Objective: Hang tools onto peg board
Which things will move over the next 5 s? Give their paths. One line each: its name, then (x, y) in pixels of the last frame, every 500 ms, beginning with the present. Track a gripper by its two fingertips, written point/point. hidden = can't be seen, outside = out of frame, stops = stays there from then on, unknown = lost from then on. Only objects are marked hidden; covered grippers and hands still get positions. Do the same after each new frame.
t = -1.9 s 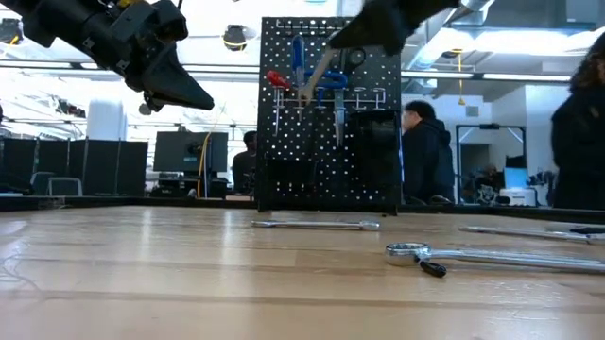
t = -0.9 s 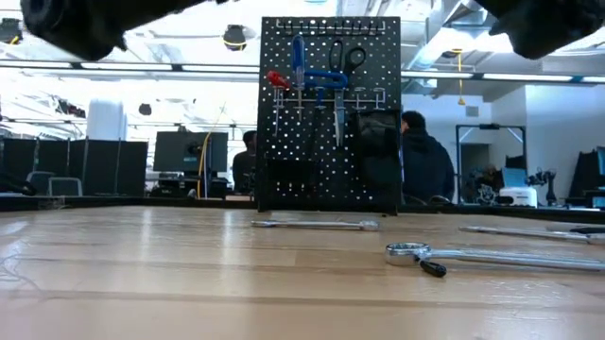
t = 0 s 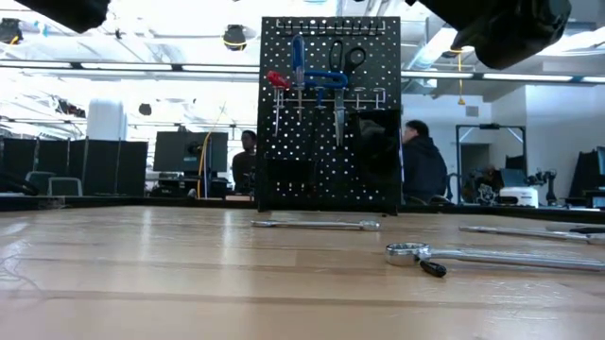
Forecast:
robot's left gripper: outside outside outside outside outside outside outside outside (187, 28)/(186, 25) outside outside
robot's right gripper: outside outside outside (255, 15)/(262, 32) (242, 13)/(251, 27) (232, 37)/(234, 39) (230, 22)/(239, 37) (234, 28)/(235, 31) (245, 18)/(246, 20) outside outside

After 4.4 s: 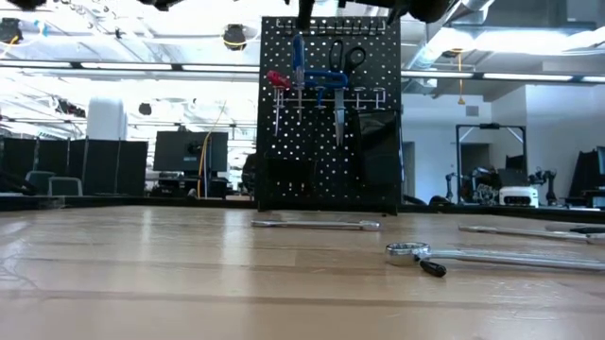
robot's right gripper: outside outside outside outside outside outside/(231, 1) (228, 4)/(232, 18) outside/(239, 7) (238, 8)/(239, 10) outside outside

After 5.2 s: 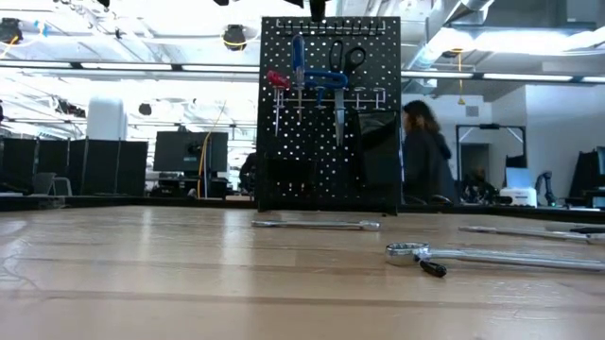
small silver wrench: hidden hidden hidden (304, 1) (294, 2) (292, 8) (296, 23) (294, 32) (292, 41) stops
robot's left gripper: outside outside outside outside (298, 9)/(298, 9) (292, 22)/(292, 22) (297, 32)/(297, 32) (294, 42)/(294, 42) (292, 49)/(292, 49) (291, 52)/(292, 51) (287, 59)/(291, 51)
robot's right gripper: outside outside (339, 8)/(344, 18) outside outside stops

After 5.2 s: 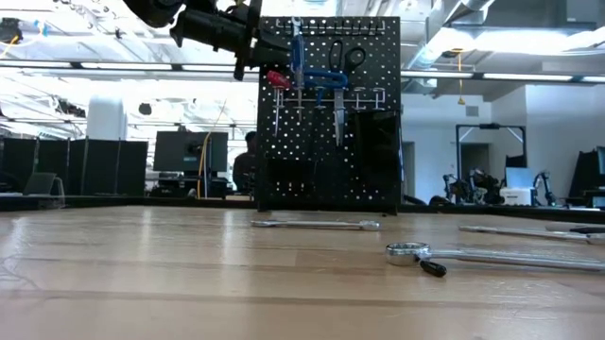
medium silver combination wrench: (316, 225) (316, 225) (316, 225) (316, 225) (316, 225) (318, 224) (325, 223) (331, 221) (332, 224) (337, 226) (349, 226)
robot's left gripper: (284, 60)/(288, 51) (254, 34)/(257, 26) (213, 41)/(215, 33) (220, 58)/(219, 51) (233, 89)/(231, 86) (233, 96)/(231, 93) (233, 99)/(231, 95) (231, 86)/(226, 82) (253, 124)/(245, 120) (280, 198)/(272, 198) (274, 171)/(266, 172)
robot's right gripper: outside outside (396, 24)/(397, 26) (503, 83)/(499, 99) (389, 143)/(386, 159) (320, 250)/(320, 245) (338, 247)/(338, 246) (339, 99)/(339, 99) (355, 181)/(356, 181) (375, 273)/(371, 268) (362, 231)/(362, 231)

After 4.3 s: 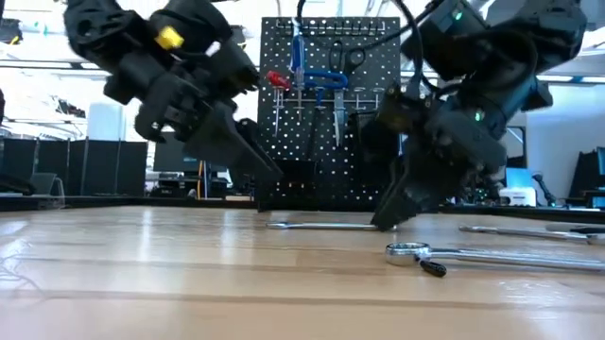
medium silver combination wrench: (332, 226) (344, 226) (356, 227) (356, 227) (355, 229) (378, 228) (383, 228) (380, 227) (379, 225) (375, 222) (367, 222)
robot's left gripper: (276, 179)/(267, 179) (282, 179)/(273, 180) (265, 164)/(258, 164) (275, 174)/(268, 175) (276, 173)/(269, 174) (273, 173)/(264, 173) (290, 155)/(283, 156) (285, 163)/(278, 165) (283, 166)/(276, 168) stops
robot's right gripper: (371, 233)/(366, 232) (368, 261)/(367, 260) (373, 225)/(373, 225) (397, 210)/(396, 211) (406, 266)/(405, 265) (384, 205)/(383, 204) (418, 184)/(415, 191) (421, 227)/(416, 224) (408, 243)/(406, 240) (417, 271)/(416, 270) (410, 233)/(410, 233)

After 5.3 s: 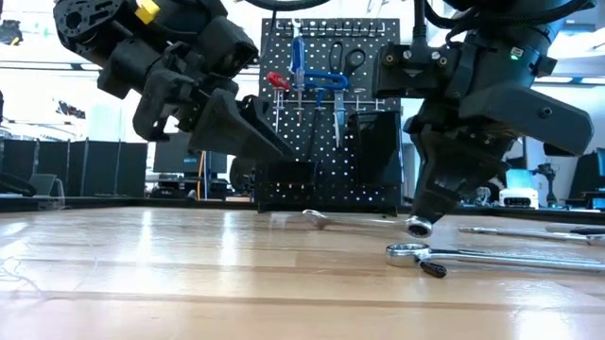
medium silver combination wrench: (367, 223) (357, 228) (359, 229) (358, 231) (357, 231) (358, 231) (349, 228) (355, 230) (359, 232) stops
robot's left gripper: (288, 157)/(278, 159) (341, 211)/(334, 229) (336, 230)/(329, 243) (322, 260)/(316, 267) (319, 266)/(317, 268) (317, 270)/(316, 271) (342, 282)/(342, 283) (347, 267)/(347, 268) (307, 263)/(307, 263) (326, 264)/(326, 264) (328, 262)/(328, 262)
robot's right gripper: (406, 232)/(406, 232) (378, 216)/(378, 216) (388, 203)/(387, 202) (354, 272)/(357, 268) (347, 200)/(358, 201) (373, 219)/(401, 246) (318, 226)/(347, 262) (337, 195)/(359, 226) (347, 231)/(370, 259) (340, 234)/(361, 266) (325, 201)/(343, 243)

